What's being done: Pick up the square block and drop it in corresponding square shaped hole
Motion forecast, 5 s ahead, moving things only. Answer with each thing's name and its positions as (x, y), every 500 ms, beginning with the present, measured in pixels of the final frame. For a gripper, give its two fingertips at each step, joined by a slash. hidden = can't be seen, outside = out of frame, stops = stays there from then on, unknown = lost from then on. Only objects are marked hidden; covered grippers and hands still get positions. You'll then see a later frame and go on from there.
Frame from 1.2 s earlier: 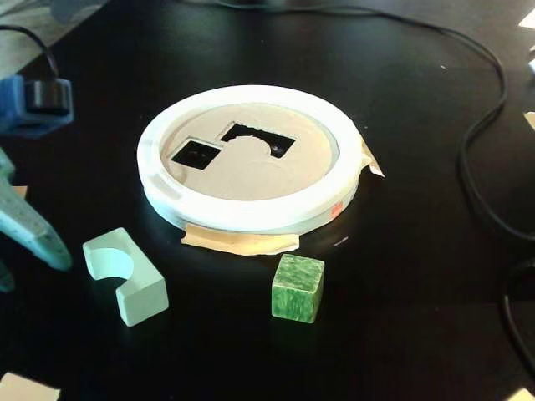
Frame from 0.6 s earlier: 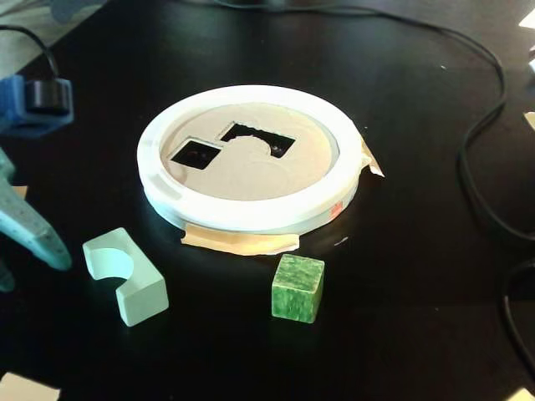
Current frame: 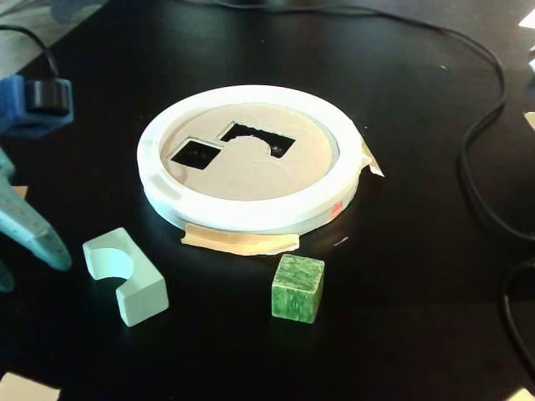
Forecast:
green cube block: (298, 288) (298, 288) (298, 288) (298, 288) (298, 288) (298, 288) (298, 288) (283, 286) (267, 282) (249, 237) (227, 158)
gripper: (30, 299)/(79, 287) (30, 299)/(79, 287) (40, 291)/(84, 268) (52, 216)/(89, 166) (190, 207)/(265, 183) (236, 242)/(319, 247) (247, 267)/(327, 277) (242, 277)/(317, 290) (243, 278)/(274, 283) (215, 269)/(245, 277) (233, 114)/(261, 115)

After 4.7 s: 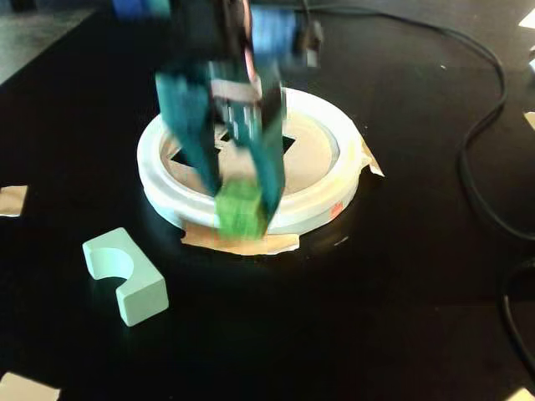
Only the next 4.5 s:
green cube block: (242, 209) (218, 124) (188, 109) (180, 131) (190, 145) (196, 153) stops
gripper: (217, 214)/(246, 221) (222, 73)/(249, 73) (151, 119)/(176, 125) (179, 121)/(204, 125) (179, 143)/(209, 149) (171, 124)/(228, 133) (143, 88)/(205, 94) (22, 173)/(61, 166) (60, 252)/(89, 224) (61, 287)/(99, 268)

